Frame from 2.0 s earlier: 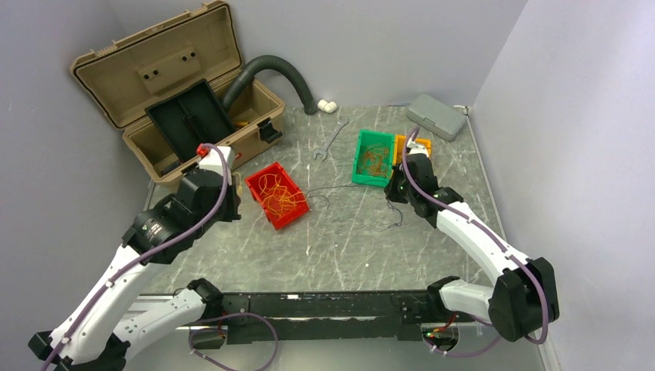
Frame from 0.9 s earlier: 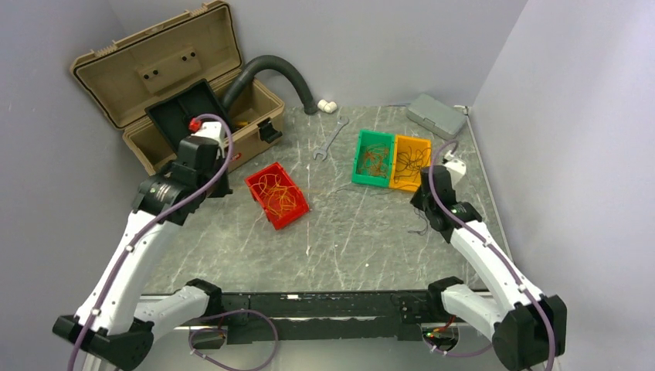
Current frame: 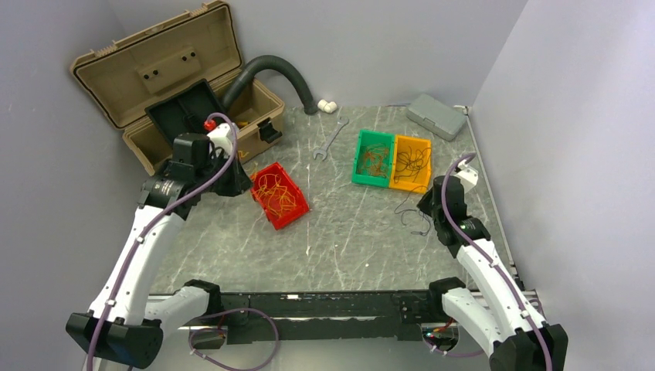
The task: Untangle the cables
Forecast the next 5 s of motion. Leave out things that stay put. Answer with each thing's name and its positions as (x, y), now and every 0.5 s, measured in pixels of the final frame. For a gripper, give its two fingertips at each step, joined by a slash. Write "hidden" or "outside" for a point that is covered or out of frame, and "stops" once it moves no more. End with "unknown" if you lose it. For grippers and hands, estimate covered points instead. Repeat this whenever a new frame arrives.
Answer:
thin dark purple cable: (413, 215) (411, 214) (409, 214) (406, 212) (399, 206) (409, 170) (412, 157) (411, 165) stops
thin yellow cable: (254, 182) (272, 191) (279, 199) (279, 202) (278, 204) (280, 202) (281, 202) (281, 201) (281, 201) (281, 200) (278, 196)
robot's left gripper: (253, 184)/(253, 184) (267, 189)/(267, 189) (279, 211)/(279, 211) (284, 197)/(284, 197) (278, 197)/(284, 197) (267, 183)/(285, 184) (259, 182)/(283, 185) (259, 182)/(282, 187) (261, 183)/(283, 187) (256, 185)/(284, 190) (253, 192)/(280, 197)
robot's right gripper: (426, 196)/(426, 196) (421, 195)/(421, 195) (418, 194)/(418, 194) (412, 194)/(412, 194) (401, 189)/(401, 189) (422, 141)/(423, 141) (433, 133)/(433, 133) (415, 145)/(415, 145) (414, 158)/(414, 158) (412, 139)/(429, 150) (405, 156)/(427, 168)

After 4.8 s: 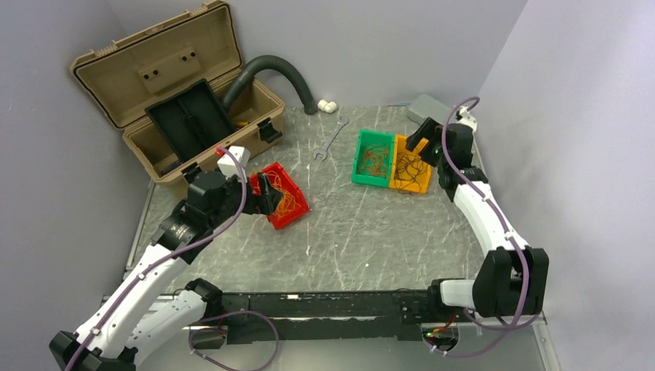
robot's left gripper: (254, 188)/(282, 193) (251, 207)/(277, 210) (247, 208)/(274, 208) (247, 207)/(274, 207) (247, 206)/(275, 206) (247, 205)/(274, 206) (244, 210)/(271, 211) (239, 208)/(267, 211) (221, 193)/(252, 195) (200, 186)/(230, 186) (204, 187)/(231, 188)
robot's right gripper: (408, 139)/(431, 153) (407, 190)/(421, 198) (410, 191)/(416, 197) (417, 185)/(417, 185) (418, 161)/(418, 161) (408, 158)/(418, 166) (399, 156)/(420, 169) (406, 176)/(433, 181) (413, 183)/(442, 187) (422, 182)/(448, 187) (421, 179)/(449, 185)

